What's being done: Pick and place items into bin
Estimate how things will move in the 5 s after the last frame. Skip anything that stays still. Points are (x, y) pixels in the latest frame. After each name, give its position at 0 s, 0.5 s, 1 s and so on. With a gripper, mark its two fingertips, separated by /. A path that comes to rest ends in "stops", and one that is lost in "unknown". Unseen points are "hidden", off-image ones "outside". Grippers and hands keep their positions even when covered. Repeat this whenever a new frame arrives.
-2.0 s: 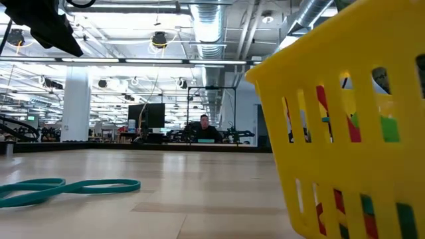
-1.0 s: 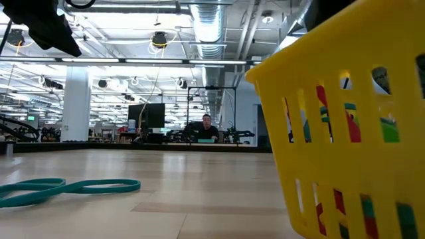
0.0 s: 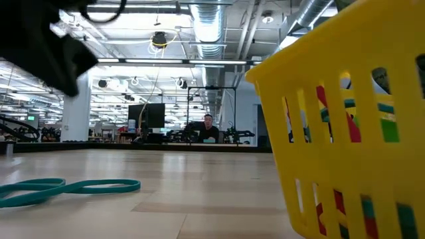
robot's left gripper: (74, 91)/(61, 84) (39, 140)/(8, 139) outside outside outside outside outside outside outside outside outside
robot's right gripper: outside outside outside outside (229, 39)/(230, 45) outside outside outside outside outside outside

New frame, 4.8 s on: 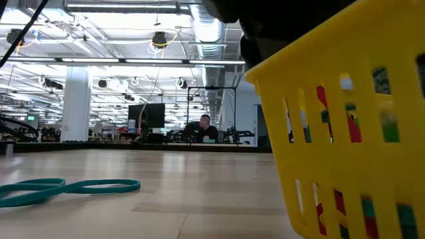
red rubber band: hidden hidden hidden hidden hidden (23, 126) hidden hidden hidden (348, 116) (348, 117)
robot's left gripper: outside outside outside outside outside (73, 30)/(73, 30) outside outside outside outside outside

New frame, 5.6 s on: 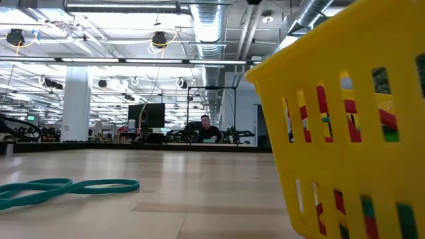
teal rubber band: (62, 192) (62, 192) (62, 192) (62, 192) (62, 192) (68, 189) (135, 139) (217, 78) (267, 41) hidden hidden
robot's right gripper: outside outside (50, 30)/(61, 45) (70, 161)/(77, 163) (67, 167)/(75, 165) (80, 200)/(86, 193) (61, 187)/(61, 187) outside outside outside outside

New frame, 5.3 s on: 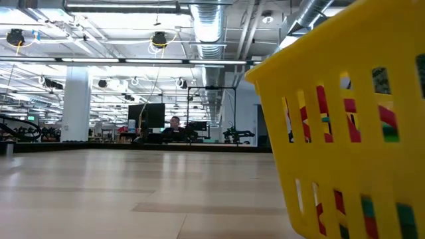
robot's left gripper: outside outside outside (75, 4)/outside (82, 5)/outside (84, 2)/outside (87, 11)/(85, 5) outside outside outside outside
robot's right gripper: outside outside outside outside outside/(356, 3) (364, 4)/(358, 11) (353, 32)/(348, 37) (351, 33)/(346, 39) (351, 34)/(346, 39) (351, 34)/(346, 39) (344, 39)/(341, 43)

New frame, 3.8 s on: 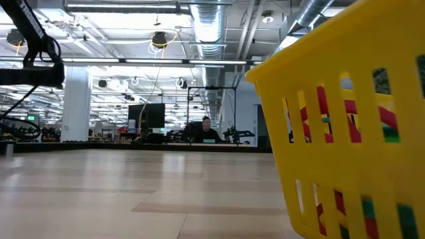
robot's left gripper: outside outside outside outside outside outside (94, 45)/(88, 39) stops
robot's right gripper: (351, 34)/(346, 39) (351, 34)/(346, 39) (346, 37)/(343, 41) (341, 42)/(338, 46) (338, 50)/(335, 54) (342, 45)/(338, 49) (342, 50)/(338, 54) stops

